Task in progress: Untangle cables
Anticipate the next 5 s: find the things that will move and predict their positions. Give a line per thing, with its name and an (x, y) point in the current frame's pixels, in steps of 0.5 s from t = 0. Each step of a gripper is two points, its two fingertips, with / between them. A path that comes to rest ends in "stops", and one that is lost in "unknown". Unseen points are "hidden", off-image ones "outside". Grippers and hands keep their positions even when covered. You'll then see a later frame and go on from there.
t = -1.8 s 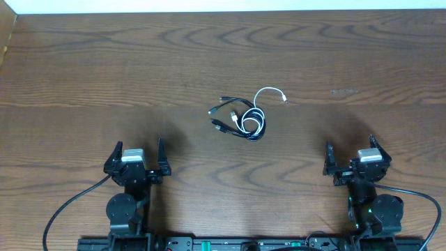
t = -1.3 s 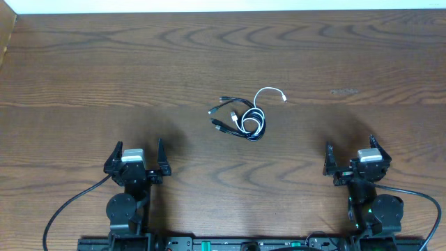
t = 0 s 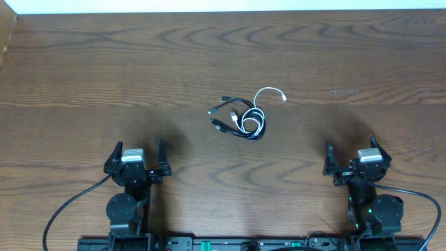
robot's left gripper: (122, 143)/(159, 142) (122, 143)/(159, 142) (122, 143)/(159, 142) (123, 145)/(160, 143) (124, 140)/(159, 136) (134, 147)/(168, 143) (140, 161)/(172, 151) (140, 152)/(171, 141) (140, 147)/(172, 137) (140, 149)/(172, 138) (157, 125)/(187, 117)
robot's right gripper: (328, 143)/(368, 138) (328, 143)/(368, 138) (328, 143)/(368, 138) (330, 143)/(370, 139) (331, 136)/(371, 132) (327, 132)/(365, 127) (326, 126)/(364, 123) (326, 124)/(361, 124) (330, 127)/(368, 129) (324, 135)/(361, 136) (315, 119)/(349, 120)

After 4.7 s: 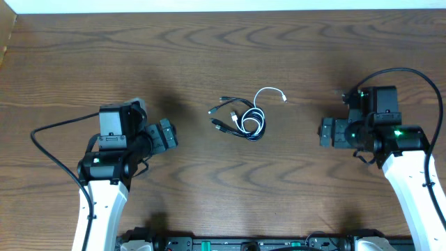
white USB cable: (256, 114) (256, 114) (256, 114) (256, 114) (257, 114) (260, 114) (267, 109) (278, 121) (279, 129) (272, 131) (267, 133)
black USB cable: (243, 121) (243, 121) (243, 121) (243, 121) (244, 121) (250, 122) (259, 118) (269, 125) (268, 131) (260, 135) (256, 137)
robot's left gripper: (142, 138)/(174, 128) (180, 120)/(206, 117) (221, 107)/(243, 110) (250, 121)/(269, 126) (258, 130)/(274, 135) (265, 130)/(275, 134) (272, 126)/(273, 126) (278, 116)/(279, 116) (278, 120)/(279, 120) (271, 123)/(272, 123) (259, 128)/(260, 128)
robot's right gripper: (320, 130)/(355, 131) (314, 119)/(348, 121) (314, 119)/(348, 121) (314, 120)/(348, 121) (314, 120)/(348, 122) (314, 121)/(348, 123) (314, 123)/(348, 124) (305, 120)/(336, 120) (294, 118)/(314, 122) (278, 124)/(286, 128) (272, 126)/(279, 130)

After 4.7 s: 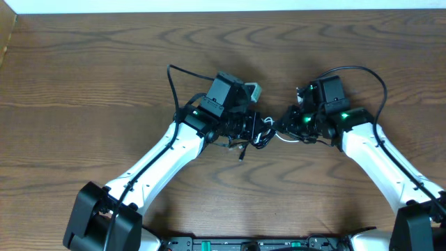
white USB cable: (269, 132) (265, 133) (260, 134) (251, 134) (243, 128) (220, 119) (216, 127) (222, 130) (225, 130) stops
black USB cable: (256, 137) (256, 137) (261, 137) (276, 137) (274, 134) (294, 137) (277, 127) (270, 125) (271, 125) stops
robot's left gripper: (264, 127)/(265, 127) (256, 128)/(257, 128) (252, 133)/(253, 133) (211, 134)/(212, 134) (196, 130)/(197, 130) (150, 109)/(151, 108) (170, 108)/(171, 107) (191, 114)/(212, 111) (227, 113)/(245, 113) (236, 122)/(254, 121) (243, 115)/(261, 117)
robot's right gripper: (274, 126)/(277, 127) (264, 131)/(275, 135) (276, 140)/(276, 140) (304, 139)/(304, 139) (295, 134)/(295, 134) (330, 137)/(330, 137) (289, 118)/(289, 118) (271, 119)/(271, 119) (269, 120)/(269, 120) (279, 123)/(279, 123) (276, 125)/(276, 125)

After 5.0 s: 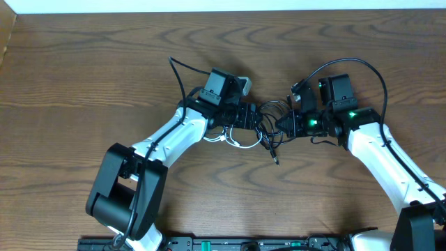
black USB cable: (274, 125) (279, 129) (283, 131) (286, 131) (286, 131) (280, 131) (265, 123) (257, 120) (259, 125) (261, 131) (255, 129)
robot's left gripper: (243, 115)/(261, 117) (249, 115)/(267, 119) (266, 130)/(279, 133) (275, 138)/(288, 142) (279, 137)/(293, 142) (277, 144)/(278, 145) (245, 119)/(246, 120) (257, 128)/(258, 128) (260, 131)/(261, 131) (233, 137)/(234, 137) (195, 127)/(215, 129)
robot's right gripper: (276, 125)/(276, 125) (273, 126)/(273, 126) (294, 134)/(294, 134) (294, 134)/(294, 134) (292, 134)/(292, 134) (295, 135)/(295, 135) (303, 122)/(313, 124) (269, 110)/(282, 108) (267, 107)/(280, 104) (311, 119)/(311, 119) (325, 116)/(325, 116)

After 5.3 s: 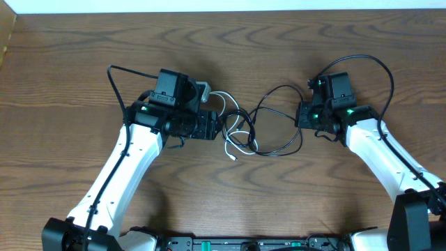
white USB cable: (229, 125) (229, 125) (229, 125) (230, 125) (231, 126) (231, 128) (232, 130) (233, 130) (239, 132) (247, 133) (247, 133)
black USB cable: (254, 129) (254, 130) (255, 130) (255, 125) (256, 119) (258, 123) (260, 125) (262, 124) (269, 122) (277, 119) (272, 123)
robot's left gripper: (201, 124)/(221, 127) (208, 110)/(227, 113) (219, 115)/(235, 118) (230, 122)/(231, 123) (239, 120)/(240, 120) (259, 122)/(260, 122) (264, 124)/(265, 125) (270, 121)/(270, 122) (253, 117)/(254, 118) (245, 120)/(246, 120) (219, 116)/(220, 117)
robot's right gripper: (299, 114)/(299, 114) (298, 124)/(298, 124) (298, 123)/(298, 123) (298, 124)/(298, 124) (272, 124)/(285, 121) (256, 129)/(265, 124) (250, 123)/(258, 117) (250, 122)/(250, 122) (283, 128)/(290, 128) (305, 129)/(311, 130) (280, 130)/(281, 129)

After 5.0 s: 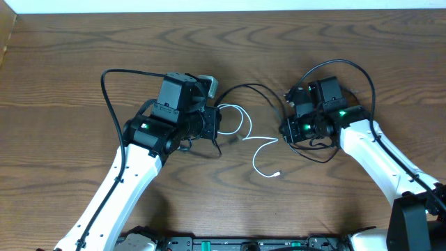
white USB cable: (247, 133) (247, 133) (243, 135) (243, 135) (243, 135) (245, 121) (254, 104) (267, 124) (272, 139) stops
black USB cable: (272, 123) (270, 131) (270, 135) stops
robot's left gripper: (219, 116)/(220, 117) (212, 117)/(224, 119) (214, 117)/(223, 119) (212, 125)/(223, 126) (213, 128)/(223, 130) stops
robot's right gripper: (280, 130)/(281, 129) (271, 134)/(272, 133) (267, 134)/(276, 130) (255, 149)/(267, 137) (254, 152)/(266, 138) (255, 128)/(255, 128) (272, 89)/(272, 89) (339, 28)/(339, 28) (325, 78)/(342, 72) (278, 122)/(289, 116) (268, 145)/(277, 139)

